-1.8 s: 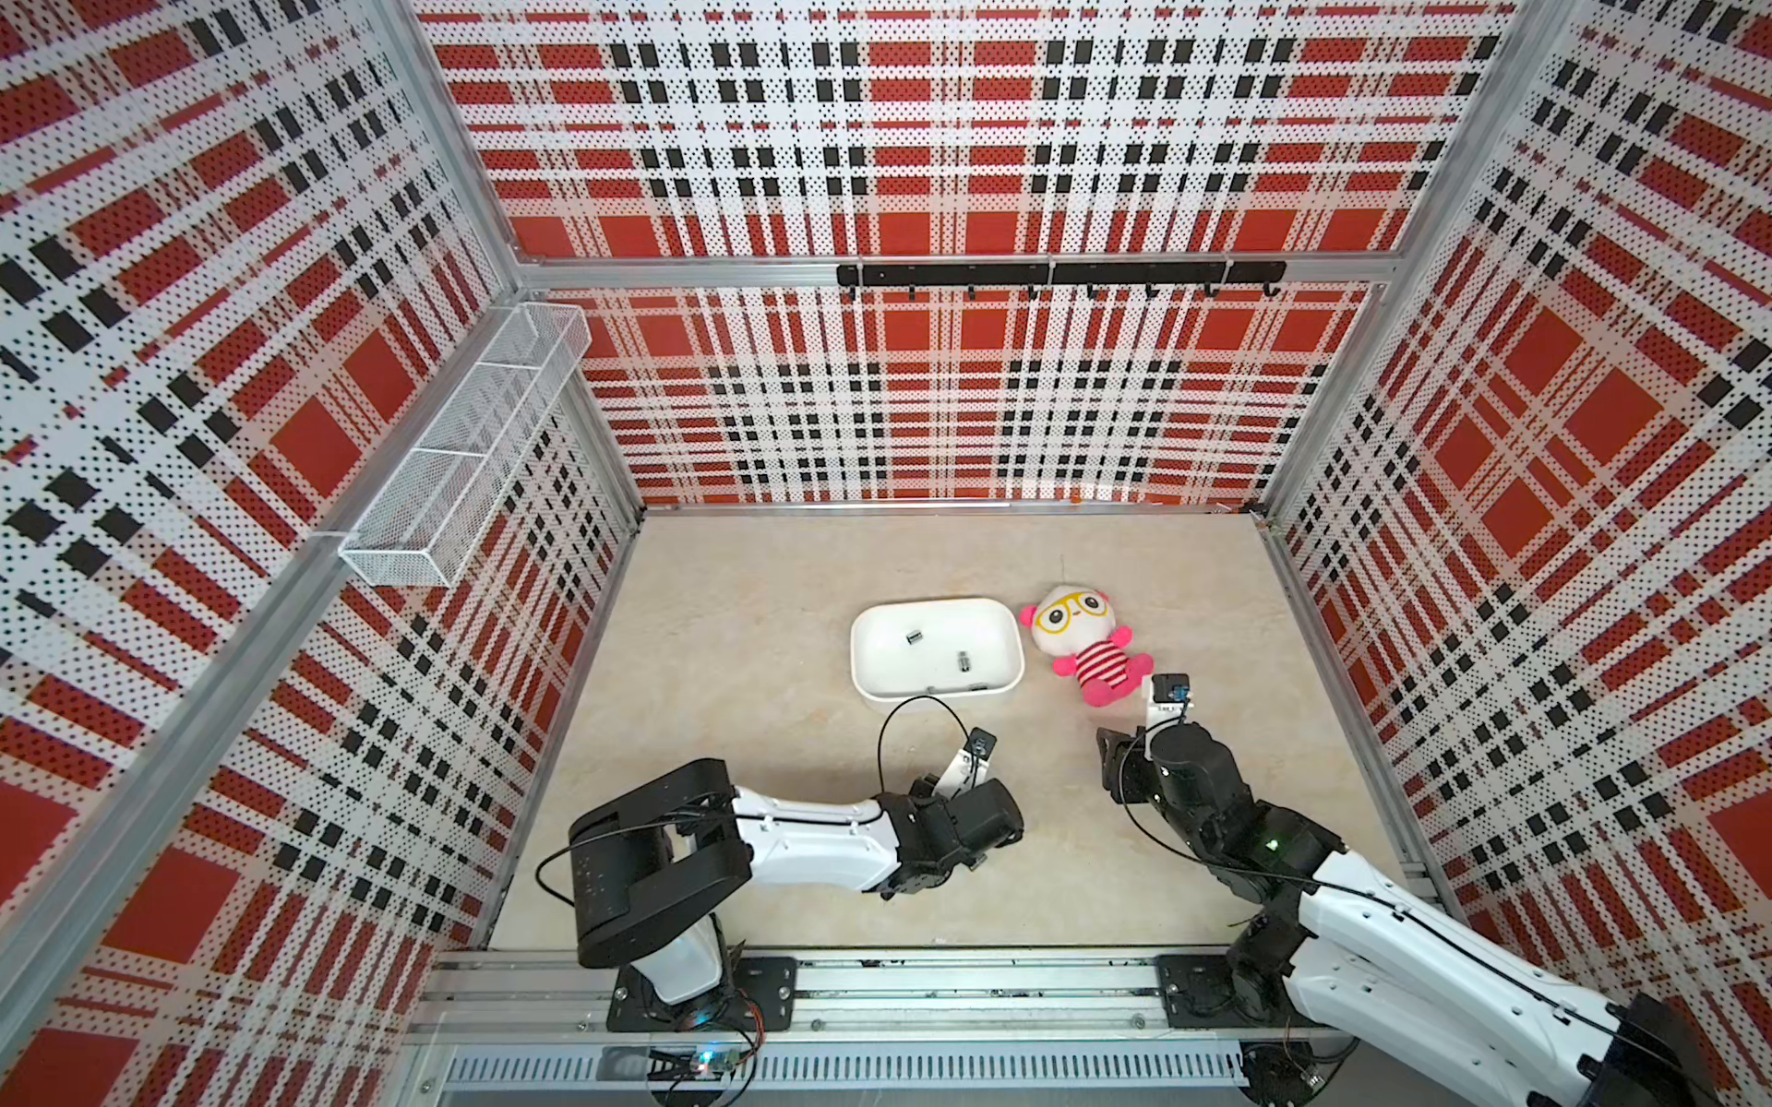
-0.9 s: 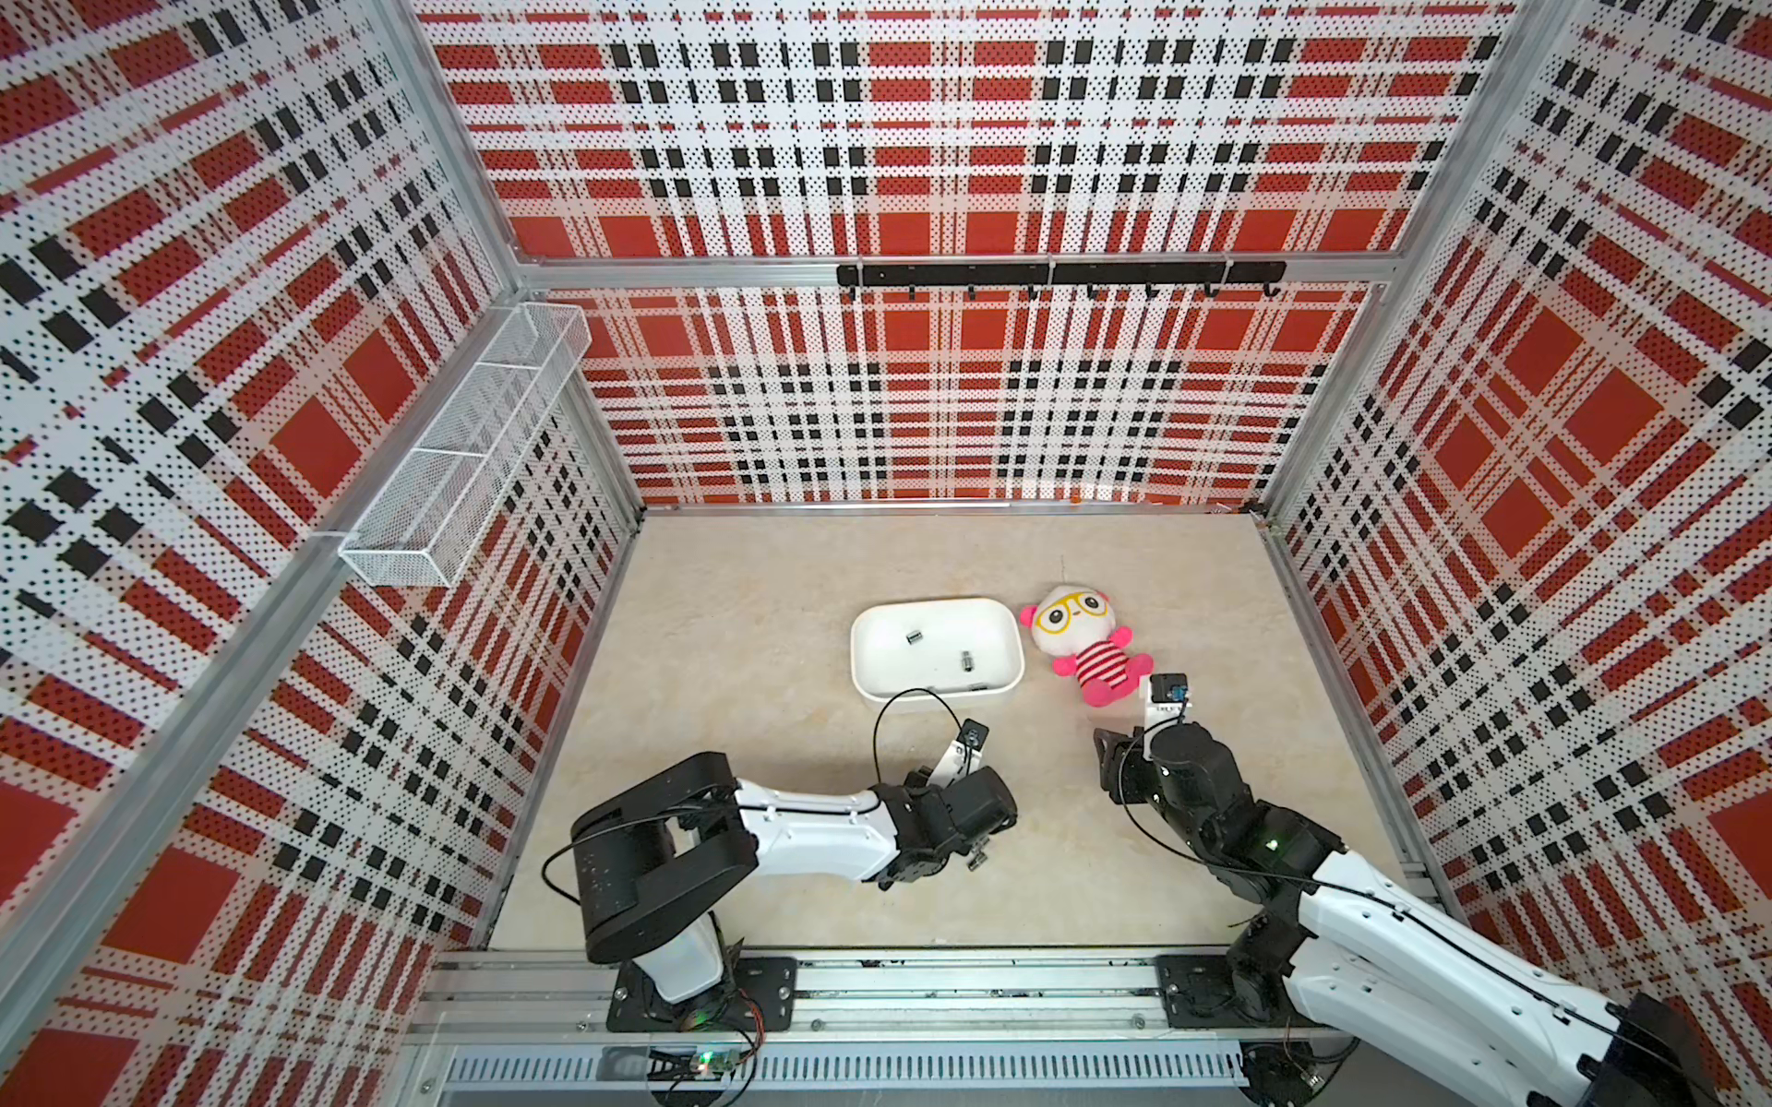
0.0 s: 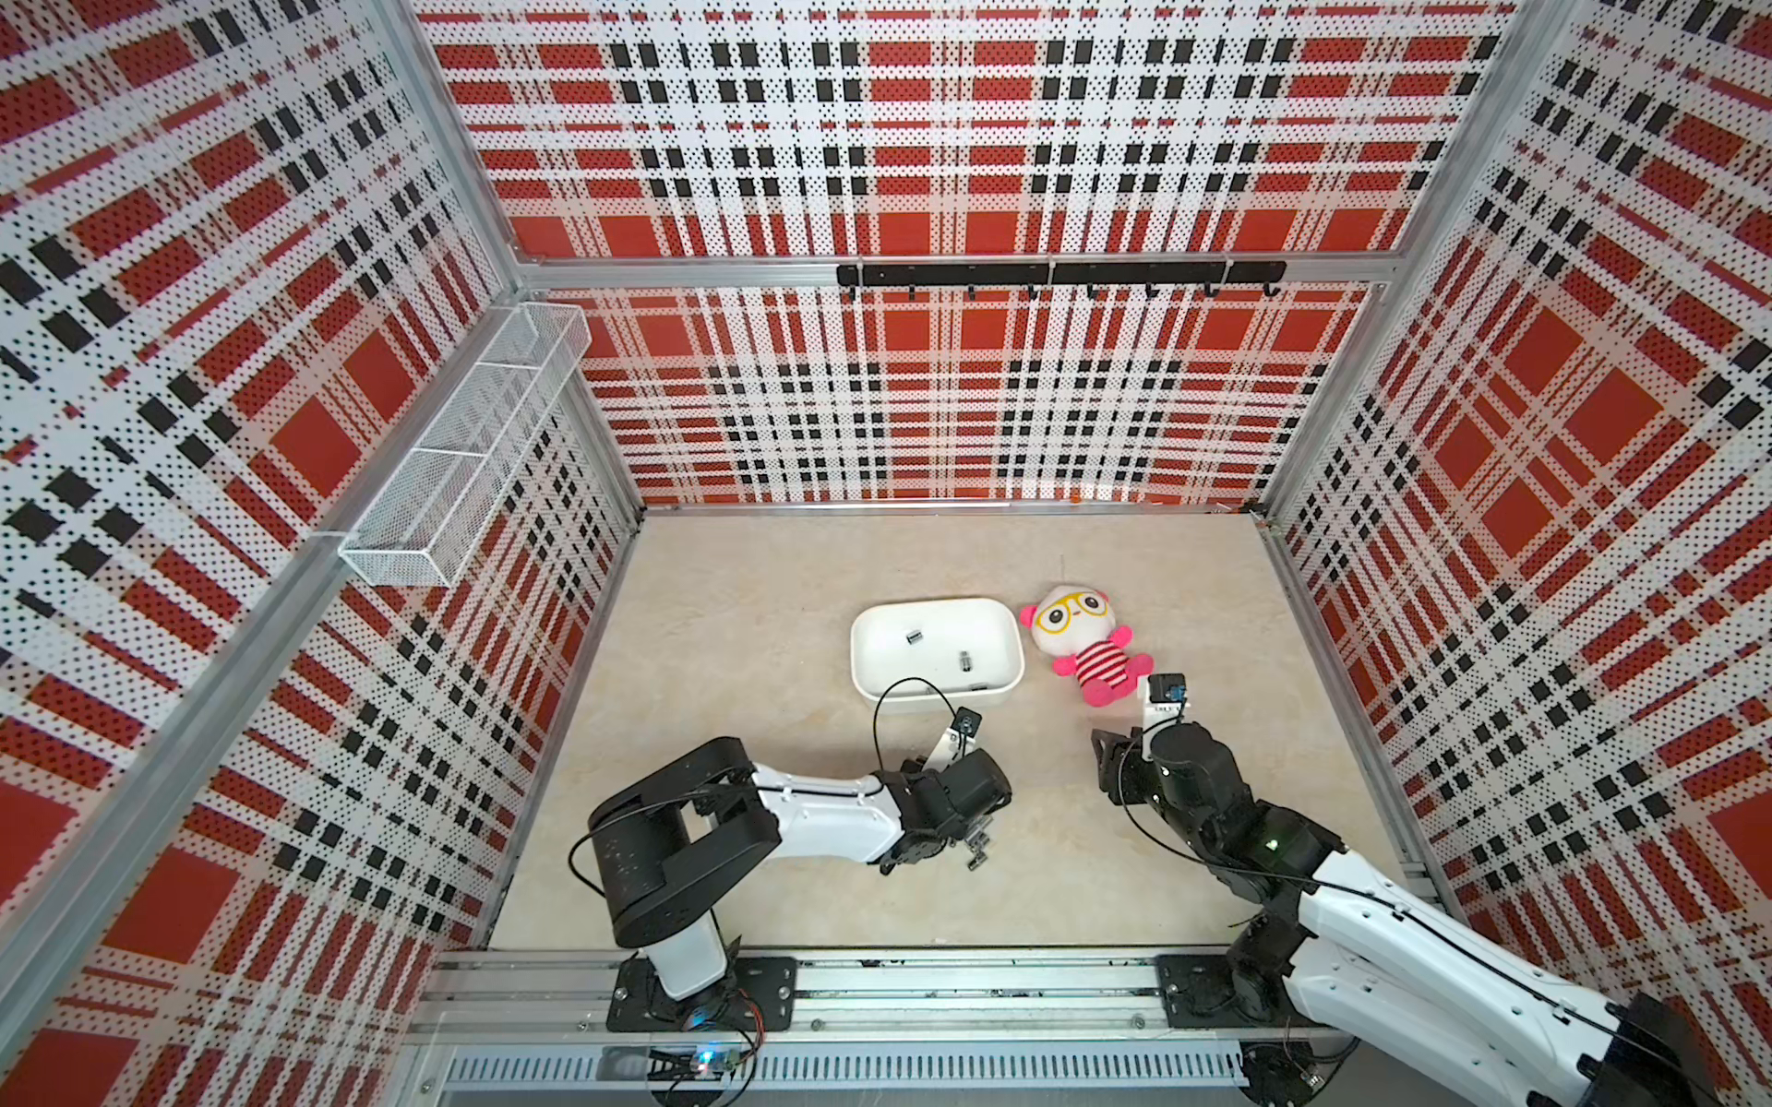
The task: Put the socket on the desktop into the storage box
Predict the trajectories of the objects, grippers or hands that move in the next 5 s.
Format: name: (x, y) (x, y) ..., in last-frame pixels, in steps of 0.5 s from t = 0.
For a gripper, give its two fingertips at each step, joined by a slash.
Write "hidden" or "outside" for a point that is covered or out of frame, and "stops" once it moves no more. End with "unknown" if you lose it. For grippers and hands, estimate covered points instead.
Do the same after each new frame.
small metal socket: hidden hidden hidden hidden hidden hidden (916, 675) (905, 677) (885, 680) stops
robot's left gripper: (931, 773)/(952, 782) (934, 772)/(949, 779) (952, 739)/(970, 745) (956, 633)/(972, 632) (929, 661)/(944, 659) (924, 651)/(958, 649) (967, 699)/(1002, 709) (936, 766)/(962, 779) (955, 799)/(975, 814) stops
robot's right gripper: (1094, 734)/(1131, 733) (1093, 735)/(1131, 733) (1096, 733)/(1133, 732) (1096, 733)/(1135, 733) (1097, 733)/(1135, 732) (1094, 735)/(1133, 734) (1086, 737)/(1124, 734) (1070, 746)/(1107, 739) (1048, 765)/(1082, 753) stops

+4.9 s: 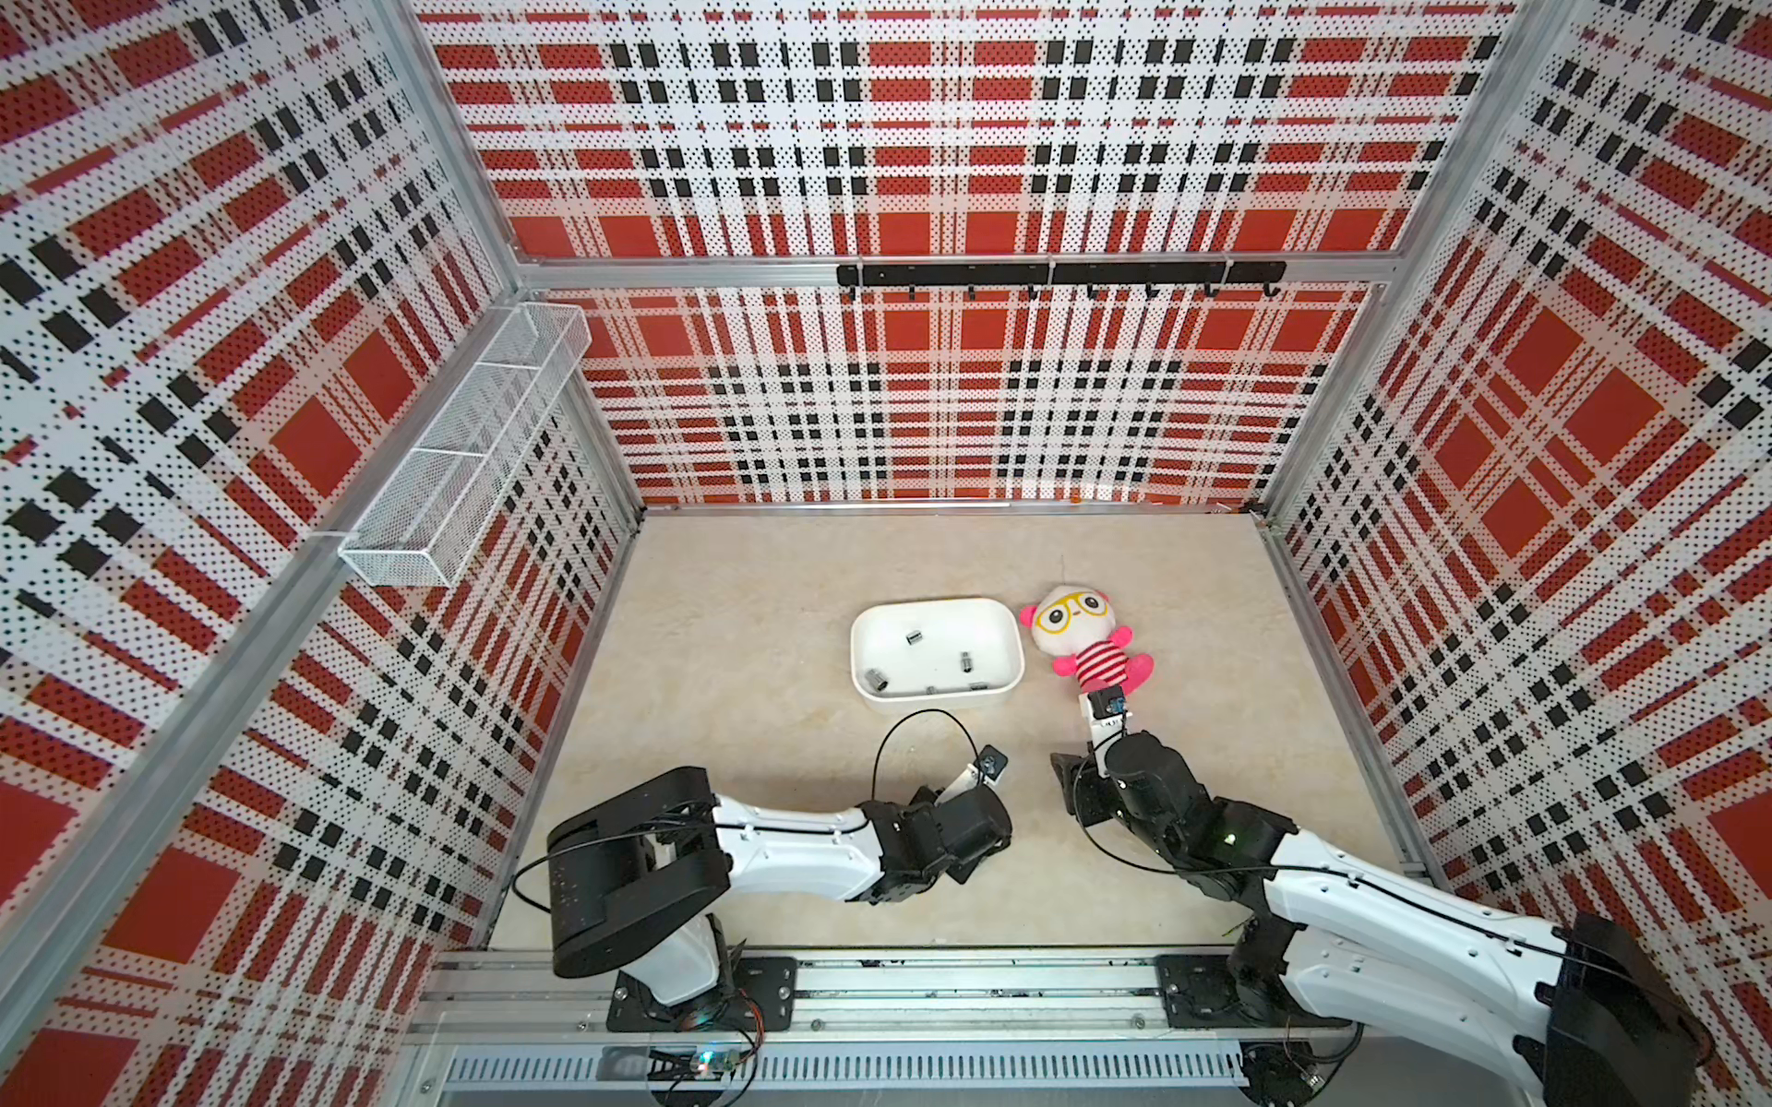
robot's left gripper: (957, 808)/(972, 821) (955, 805)/(973, 820) (950, 806)/(968, 819) (954, 807)/(967, 816) (953, 792)/(966, 801) (933, 707)/(947, 709) (924, 636)/(938, 635) (919, 635)/(938, 633) (928, 634)/(958, 634) (926, 712)/(955, 714) (900, 742)/(928, 746)
robot's right gripper: (1053, 758)/(1088, 748) (1053, 759)/(1088, 748) (1052, 759)/(1088, 749) (1052, 760)/(1088, 749) (1052, 761)/(1088, 750) (1052, 762)/(1088, 751) (1049, 762)/(1087, 750) (1045, 766)/(1083, 754) (1044, 768)/(1080, 755) (1022, 776)/(1056, 760) (996, 768)/(1029, 751)

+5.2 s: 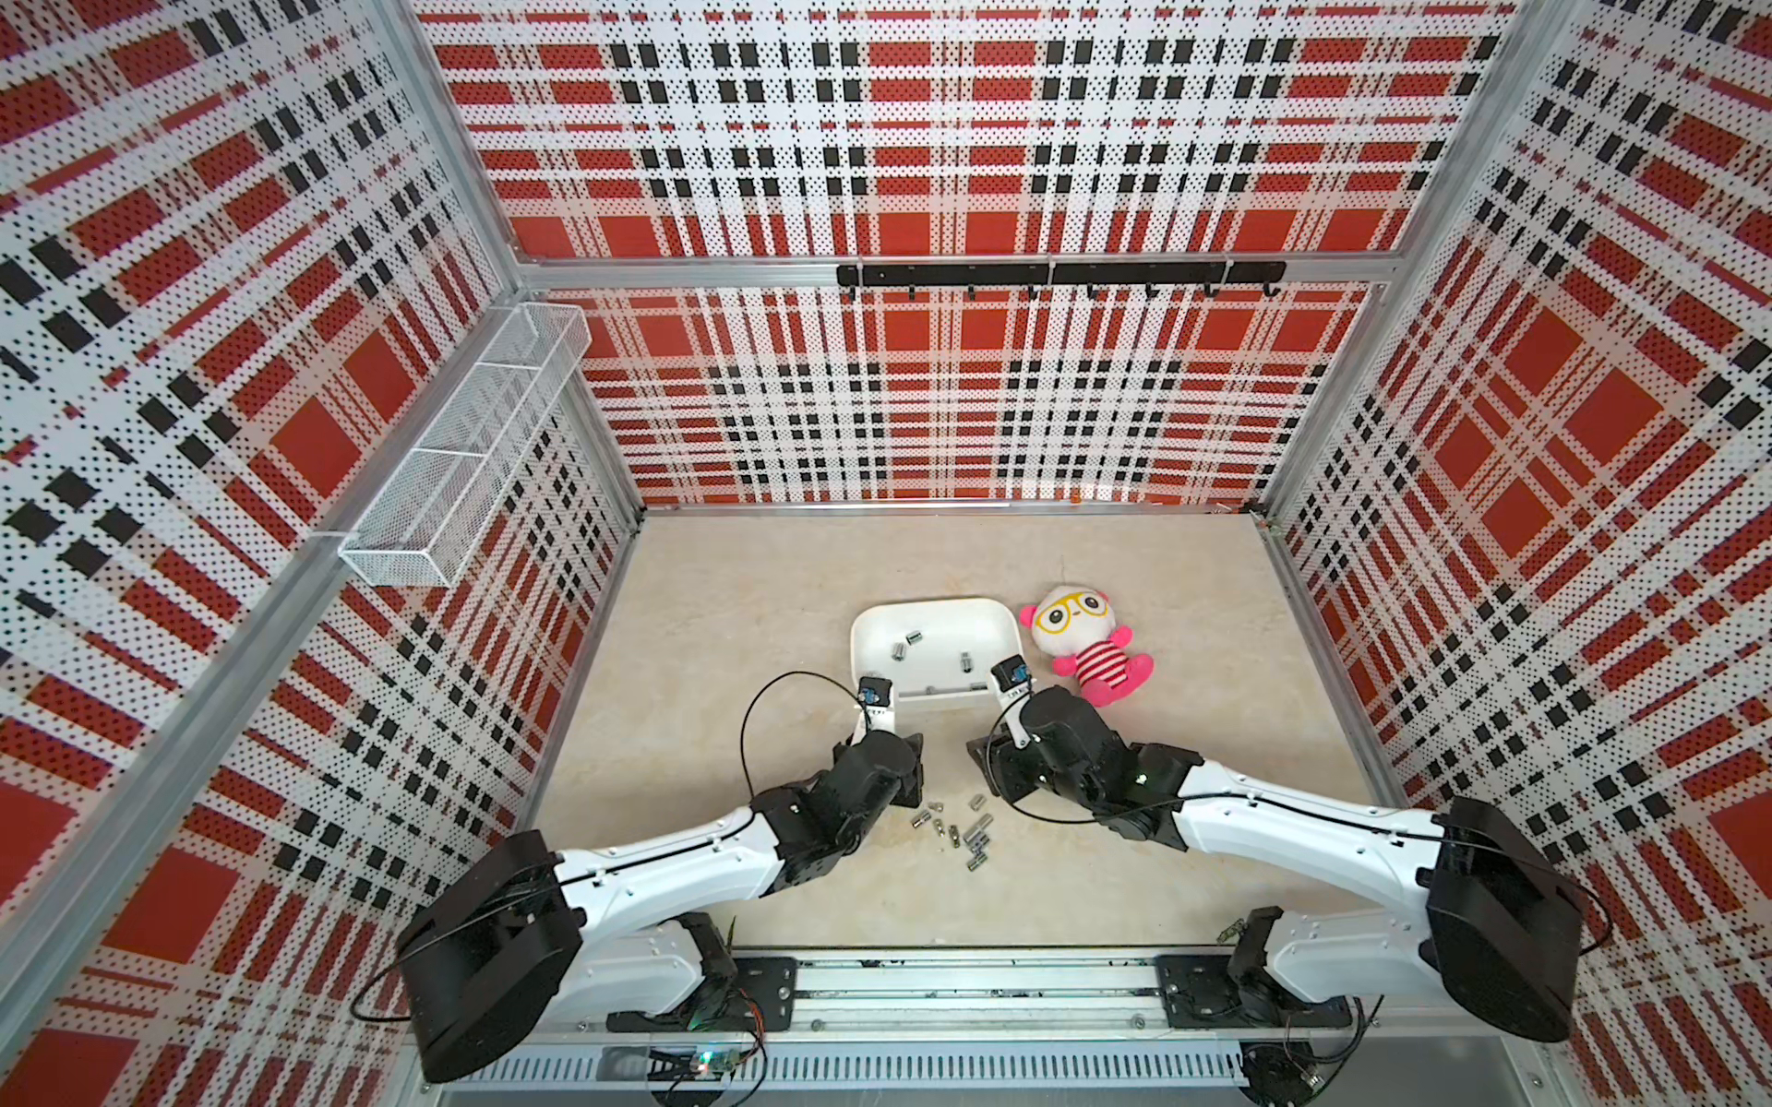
small metal socket: (977, 803) hidden hidden hidden hidden hidden hidden hidden hidden (925, 642) (927, 639)
robot's right gripper: (968, 749)/(1001, 732) (961, 777)/(988, 761) (959, 801)/(982, 785) (963, 813)/(986, 796) (965, 811)/(983, 797) (969, 810)/(986, 798) (974, 805)/(985, 797) (972, 687)/(985, 682) (953, 626)/(967, 623) (947, 633)/(970, 628) (1015, 667)/(1043, 661)

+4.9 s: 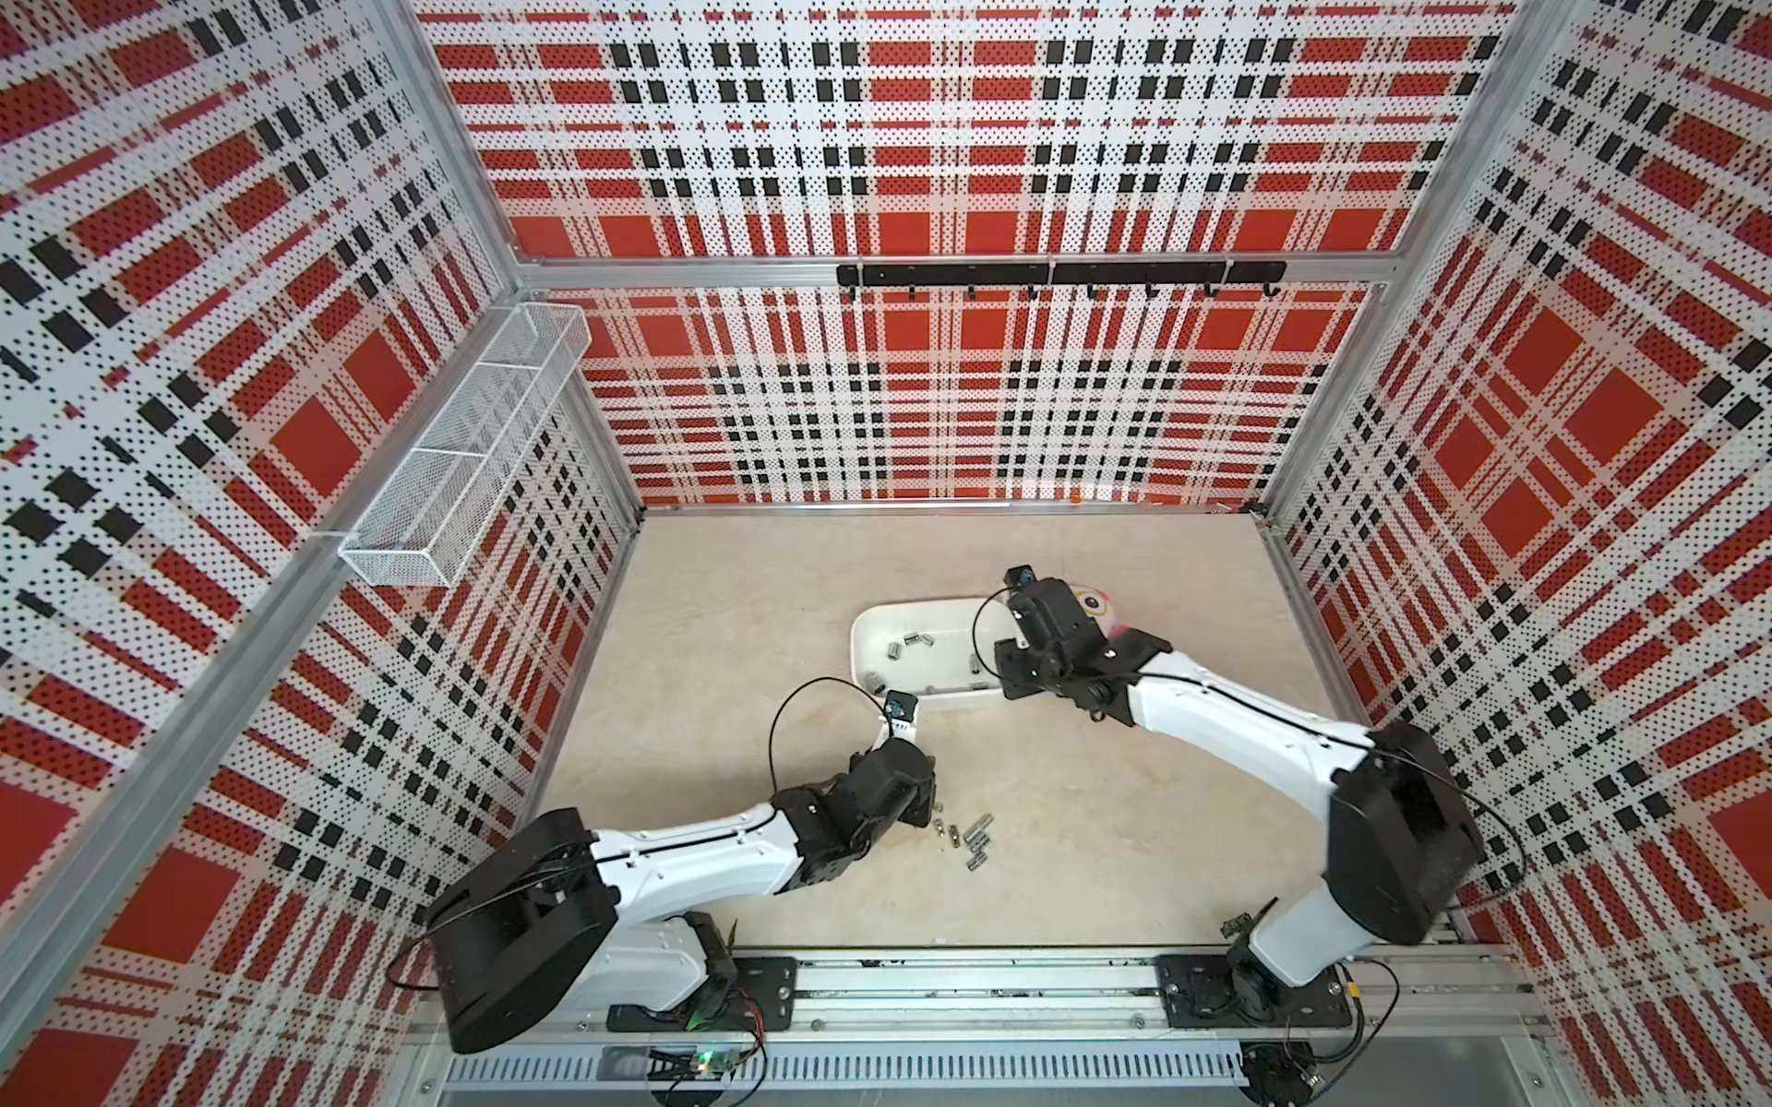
robot's left gripper: (908, 757)/(933, 764) (917, 789)/(946, 800) (903, 812)/(928, 821) (905, 818)/(925, 826) (909, 818)/(929, 826) (916, 818)/(932, 825) (923, 819)/(930, 823) (929, 803)/(937, 806) (969, 737)/(976, 739) (944, 644)/(951, 643) (926, 644)/(933, 643)
robot's right gripper: (998, 658)/(1024, 652) (1053, 737)/(1081, 732) (1056, 741)/(1084, 736) (1052, 743)/(1080, 738) (1047, 746)/(1075, 741) (1045, 748)/(1073, 742) (1045, 748)/(1073, 742) (1049, 744)/(1077, 739) (1061, 729)/(1089, 725) (1080, 725)/(1111, 722) (1075, 732)/(1107, 729)

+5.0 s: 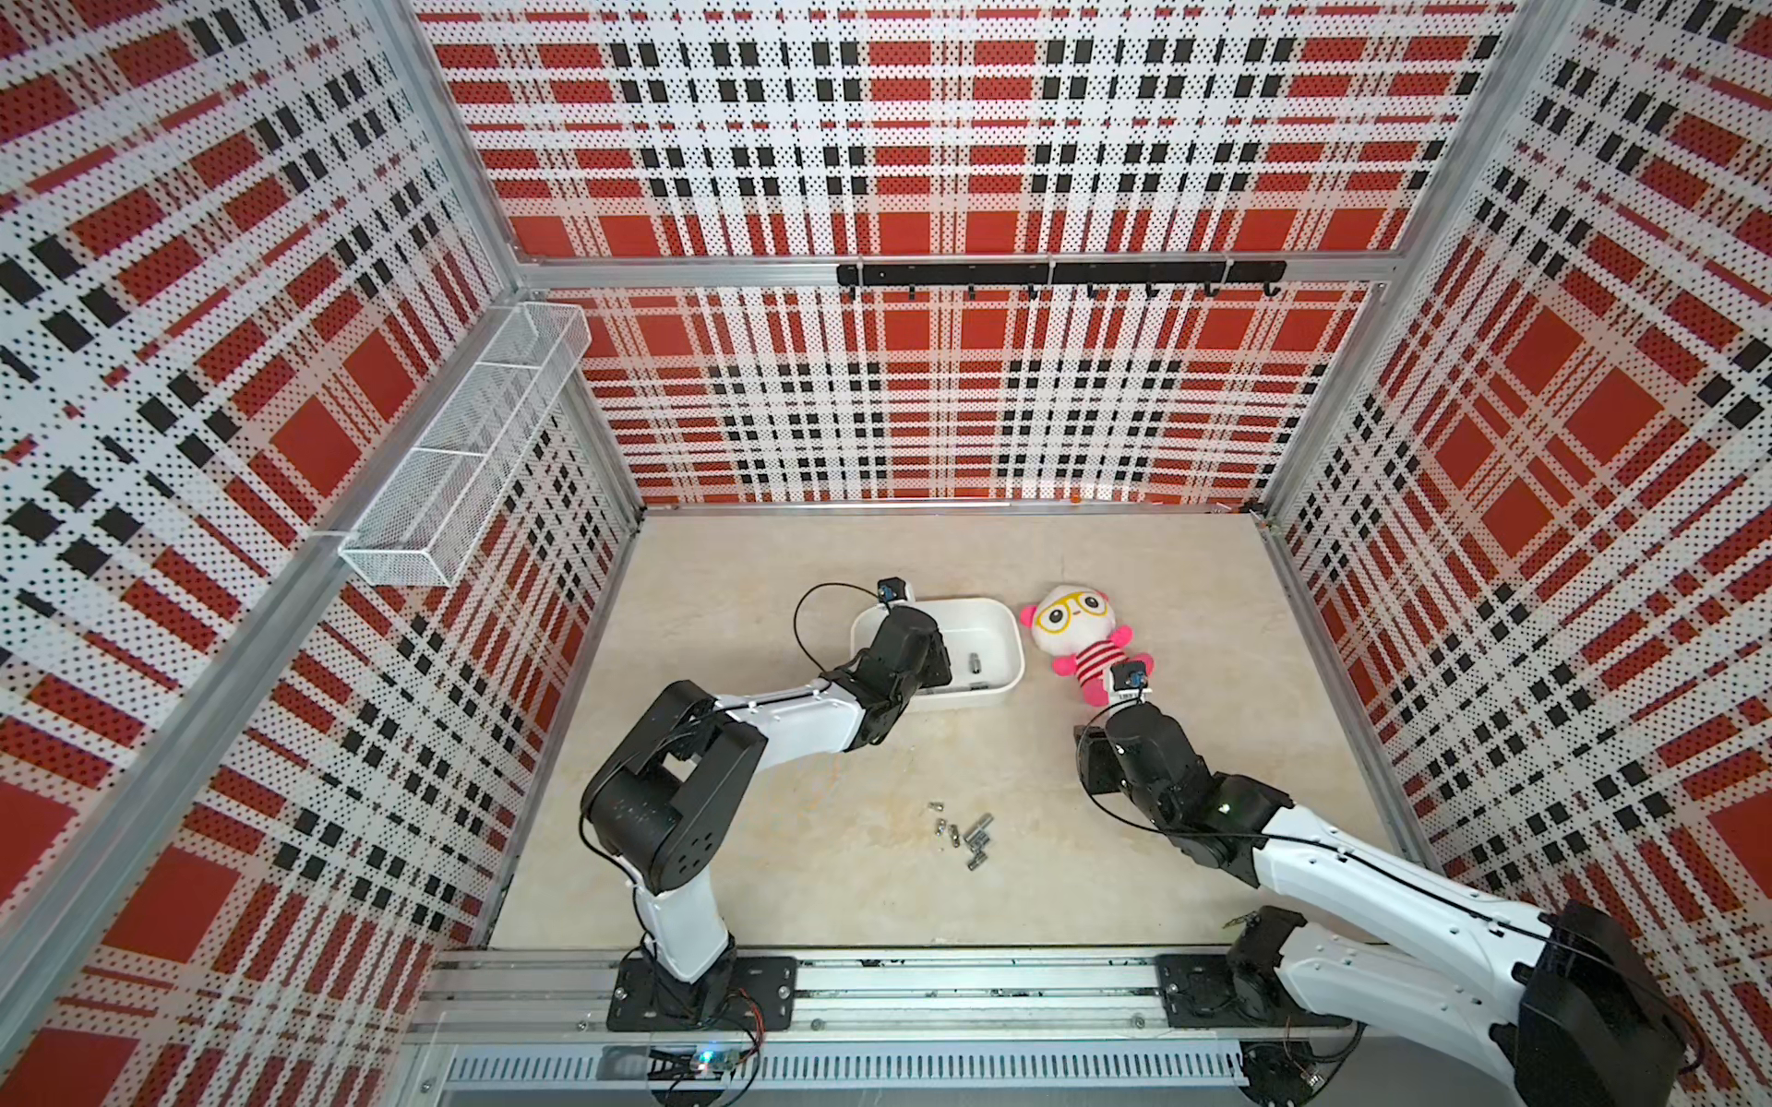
robot's left gripper: (926, 644)/(933, 643) (928, 646)/(959, 644) (947, 698)/(977, 703) (884, 744)/(919, 747) (890, 751)/(924, 755) stops
robot's right gripper: (1075, 732)/(1107, 729) (1054, 736)/(1089, 730) (1018, 778)/(1049, 762) (979, 843)/(1009, 819) (968, 844)/(995, 822) (967, 849)/(991, 829) (969, 852)/(992, 833) (973, 853)/(992, 837) (984, 837)/(1000, 825) (1017, 755)/(1035, 749) (973, 646)/(991, 643)

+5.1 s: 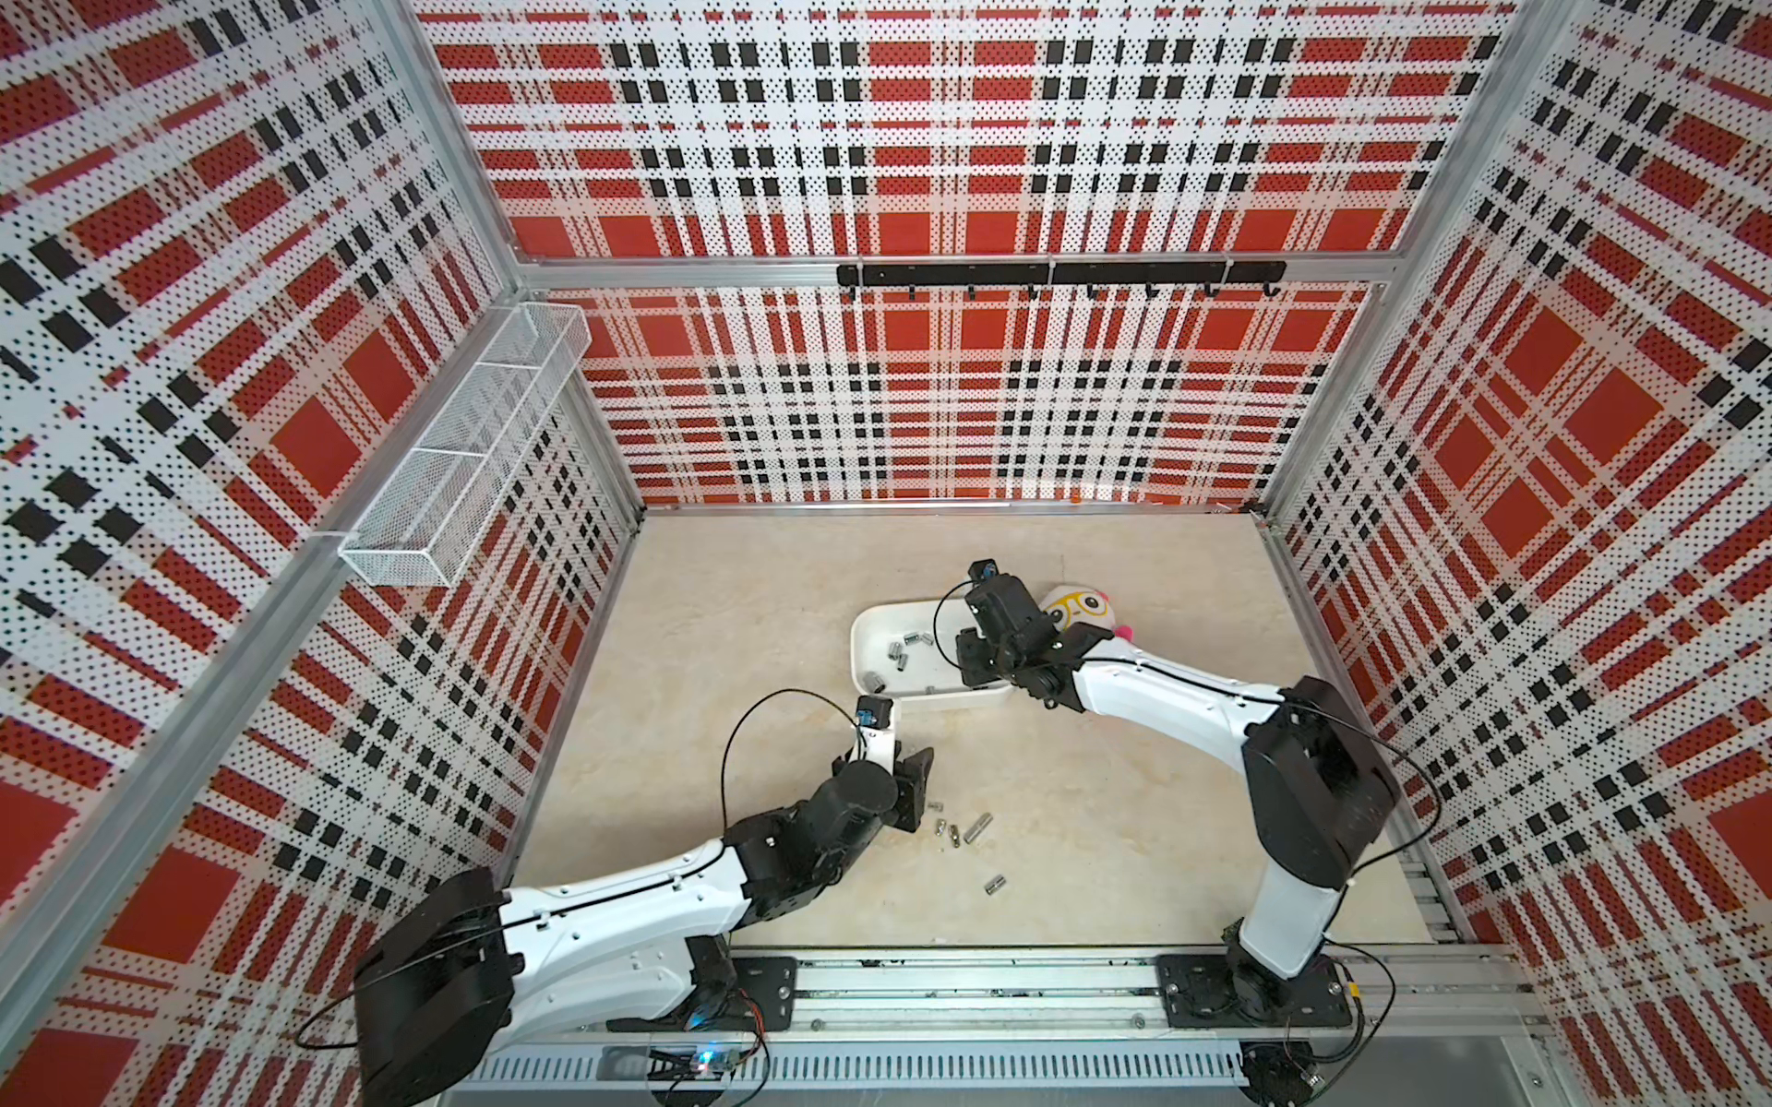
robot's left gripper: (900, 746)/(931, 754) (905, 748)/(938, 758) (962, 799)/(982, 814) (986, 866)/(1004, 888) (991, 880)/(1003, 896) (991, 883)/(1002, 898) (994, 876)/(1006, 891) (988, 867)/(1004, 888) (998, 870)/(1007, 881) (994, 858)/(1002, 867) (1004, 709)/(1013, 712)
robot's right gripper: (964, 645)/(981, 642) (957, 654)/(988, 649) (1041, 704)/(1076, 699) (1085, 745)/(1122, 743) stops

